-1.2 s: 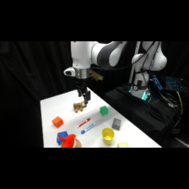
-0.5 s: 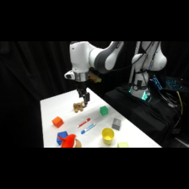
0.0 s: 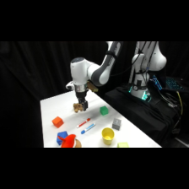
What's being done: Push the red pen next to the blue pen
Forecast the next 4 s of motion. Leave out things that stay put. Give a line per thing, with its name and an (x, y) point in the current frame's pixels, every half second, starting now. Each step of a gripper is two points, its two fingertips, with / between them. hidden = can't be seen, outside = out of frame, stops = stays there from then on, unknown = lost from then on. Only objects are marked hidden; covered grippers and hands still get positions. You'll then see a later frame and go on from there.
red marker pen: (84, 123) (84, 123) (84, 123) (84, 123) (83, 123) (84, 124) (88, 129) (92, 133) (91, 132)
blue marker pen: (88, 128) (88, 128) (88, 128) (88, 128) (88, 128) (89, 129) (90, 132) (95, 137) (94, 136)
robot gripper: (82, 107)/(85, 111) (82, 114)/(83, 115) (80, 116)/(81, 117) (82, 118)/(83, 119) (83, 120)/(84, 121) (84, 123)/(85, 124) (88, 130)/(89, 131) (91, 133)/(92, 134) (86, 118)/(87, 119)

